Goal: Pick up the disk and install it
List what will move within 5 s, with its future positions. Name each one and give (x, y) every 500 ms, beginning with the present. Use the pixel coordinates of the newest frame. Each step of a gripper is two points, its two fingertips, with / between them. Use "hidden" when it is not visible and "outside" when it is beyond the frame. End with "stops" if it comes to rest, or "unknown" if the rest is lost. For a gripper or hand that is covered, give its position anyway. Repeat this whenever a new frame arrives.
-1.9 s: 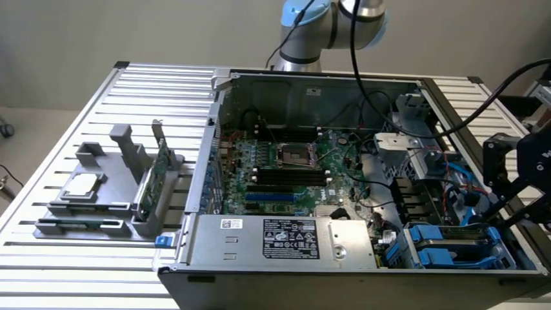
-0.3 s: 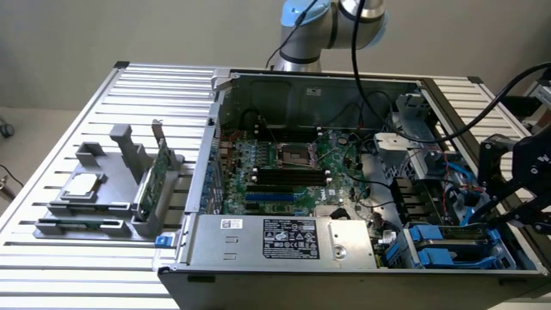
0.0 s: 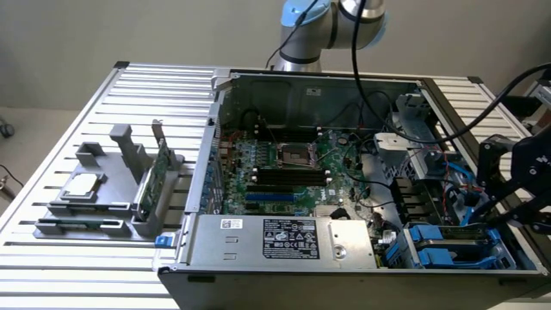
gripper: (488, 226)/(477, 216) (488, 225)/(477, 215) (488, 227)/(478, 217) (487, 228)/(477, 218) (487, 228)/(476, 217) (484, 225)/(479, 220) (483, 224)/(479, 220) (483, 223)/(479, 219) (486, 221)/(482, 216) (483, 221)/(479, 217) (476, 221)/(472, 216)

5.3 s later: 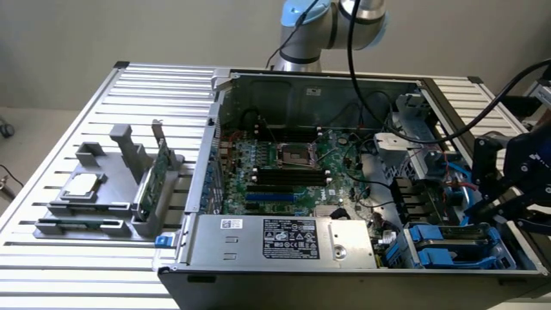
gripper: (474, 221)/(470, 216) (474, 220)/(470, 216) (471, 220)/(467, 215) (468, 220)/(465, 215) (467, 219)/(464, 215) (468, 219)/(465, 214) (469, 221)/(466, 216) (471, 226)/(468, 221) (471, 229)/(468, 224) stops

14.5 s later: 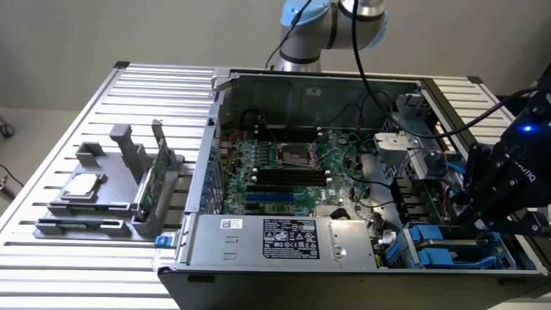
gripper: (464, 233)/(461, 228) (464, 233)/(461, 229) (465, 237)/(459, 224) (468, 234)/(460, 219) (469, 234)/(462, 219) (472, 233)/(464, 218) (467, 233)/(459, 218) (454, 233)/(447, 218) (448, 233)/(441, 218) stops

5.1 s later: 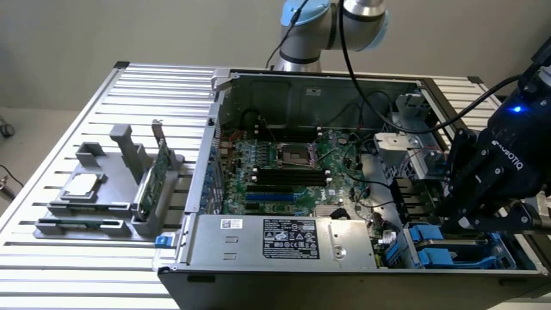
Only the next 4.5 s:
gripper: (448, 233)/(441, 218) (447, 231)/(440, 216) (445, 220)/(438, 206) (449, 210)/(441, 196) (446, 200)/(439, 187) (451, 196)/(443, 183) (458, 198)/(450, 186) (463, 200)/(455, 188) stops

